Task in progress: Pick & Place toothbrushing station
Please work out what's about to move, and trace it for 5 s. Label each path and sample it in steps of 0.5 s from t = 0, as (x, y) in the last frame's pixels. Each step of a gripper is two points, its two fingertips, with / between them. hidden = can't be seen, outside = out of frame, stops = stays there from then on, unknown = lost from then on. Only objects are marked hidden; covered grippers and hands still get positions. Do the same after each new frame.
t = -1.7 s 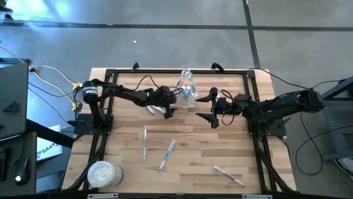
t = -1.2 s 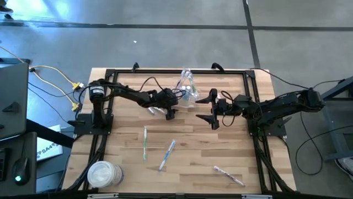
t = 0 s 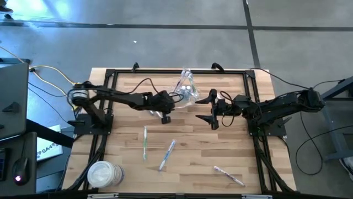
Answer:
white and lavender toothbrush: (180, 106) (173, 100) (169, 94) (171, 89) (173, 85) (171, 80) (174, 76) (181, 75) (181, 76) (180, 79) (179, 83)
robot's left gripper: (174, 108)/(174, 108) (165, 100)/(166, 101) (163, 98)/(164, 99) (163, 98)/(163, 98) (168, 87)/(168, 88) (164, 80)/(164, 81) (173, 78)/(173, 78) (181, 78)/(181, 78) (180, 77)/(180, 78) (183, 81)/(183, 82) (180, 85)/(180, 85)

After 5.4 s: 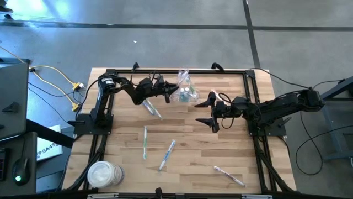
robot's left gripper: (179, 86)/(179, 88) (179, 87)/(180, 89) (180, 84)/(180, 87) (173, 75)/(173, 78) (168, 75)/(169, 78) (167, 78)/(168, 80) (167, 78)/(168, 80) (167, 78)/(168, 80) (167, 78)/(168, 80) (167, 77)/(168, 80) (165, 84)/(165, 87)
robot's right gripper: (196, 119)/(195, 107) (196, 119)/(194, 107) (194, 107)/(197, 96) (200, 86)/(204, 81) (199, 75)/(199, 75) (193, 77)/(193, 77) (190, 79)/(190, 79) (185, 80)/(185, 80) (180, 82)/(180, 82) (181, 85)/(181, 85) (204, 97)/(204, 97)

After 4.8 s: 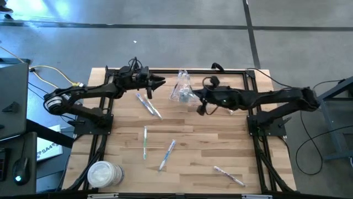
purple and white toothbrush: (229, 176) (229, 176) (229, 176) (229, 176) (229, 176) (230, 176) (232, 175) (232, 174) (232, 170) hidden (214, 124)
robot's left gripper: (165, 79)/(166, 82) (164, 90)/(164, 93) (164, 98)/(164, 101) (163, 101)/(163, 104) (162, 102)/(162, 105) (162, 102)/(162, 105) (161, 103)/(161, 106) stops
robot's right gripper: (193, 91)/(193, 91) (207, 113)/(207, 113) (209, 136)/(209, 135) (211, 158)/(212, 151) (218, 169)/(221, 163) (220, 171)/(224, 165) (221, 169)/(224, 162) (224, 163)/(224, 161) (223, 160)/(223, 160) (217, 144)/(217, 144) (209, 119)/(209, 119)

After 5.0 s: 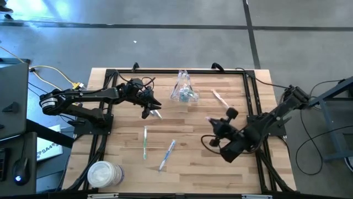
purple and white toothbrush: (214, 124) (213, 108) (206, 99) (198, 90) (197, 89) (196, 90) (195, 91) (194, 92) stops
robot's left gripper: (161, 105)/(161, 108) (161, 105)/(161, 108) (162, 105)/(162, 108) (162, 105)/(162, 108) (162, 105)/(162, 108) (162, 105)/(162, 108) (162, 105)/(162, 108) (161, 108)/(161, 111) (159, 119)/(158, 122) (151, 136)/(151, 139) (147, 140)/(148, 143)
robot's right gripper: (209, 117)/(209, 117) (211, 102)/(211, 102) (202, 86)/(202, 86) (198, 80)/(198, 80) (196, 83)/(196, 83) (196, 85)/(196, 85) (194, 88)/(195, 86) (192, 90)/(197, 85) (195, 104)/(198, 98) (194, 114)/(197, 107) (194, 114)/(197, 107)

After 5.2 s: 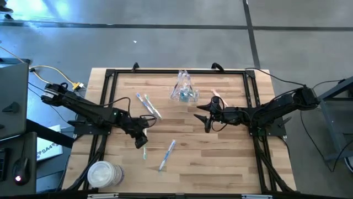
blue and white toothbrush: (145, 104) (145, 104) (145, 104) (145, 104) (145, 104) (145, 104) (145, 104) (145, 104) (145, 103) (150, 103) (165, 118)
teal and white toothbrush: (153, 107) (153, 107) (153, 107) (153, 107) (153, 107) (153, 107) (153, 107) (153, 107) (156, 101) stops
robot's left gripper: (147, 138)/(148, 141) (151, 135)/(151, 138) (152, 127)/(153, 134) (150, 118)/(153, 127) (148, 102)/(152, 109) (142, 98)/(145, 105) (144, 99)/(144, 106) (143, 102)/(143, 109) (142, 107)/(142, 108) (146, 104)/(146, 104) (165, 115)/(164, 115)
robot's right gripper: (194, 114)/(197, 107) (194, 114)/(197, 107) (194, 114)/(197, 107) (194, 114)/(197, 107) (194, 114)/(197, 107) (194, 114)/(197, 107) (194, 114)/(197, 107) (194, 114)/(197, 107) (194, 114)/(197, 107) (194, 114)/(197, 108) (193, 121)/(194, 115)

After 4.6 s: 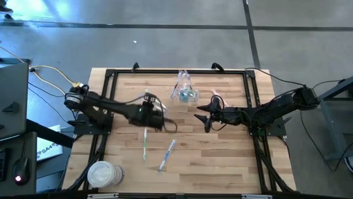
blue and white toothbrush: (151, 103) (168, 122) (182, 134) (186, 137) (189, 134) (192, 131) (193, 132) (194, 133) (194, 130) (195, 126) (196, 118)
robot's left gripper: (150, 103)/(150, 103) (169, 120)/(168, 120) (184, 135)/(184, 135) (188, 136)/(188, 135) (189, 135)/(189, 135) (193, 130)/(193, 130) (194, 130)/(194, 130) (195, 132)/(195, 132) (195, 130)/(195, 130) (195, 131)/(195, 131) (186, 117)/(185, 118)
robot's right gripper: (194, 114)/(197, 108) (193, 121)/(194, 115) (193, 122)/(193, 116) (192, 128)/(191, 120) (192, 128)/(191, 120) (192, 128)/(191, 120) (191, 126)/(191, 118) (191, 126)/(191, 119) (191, 124)/(191, 123) (191, 124)/(191, 124) (192, 115)/(192, 115)

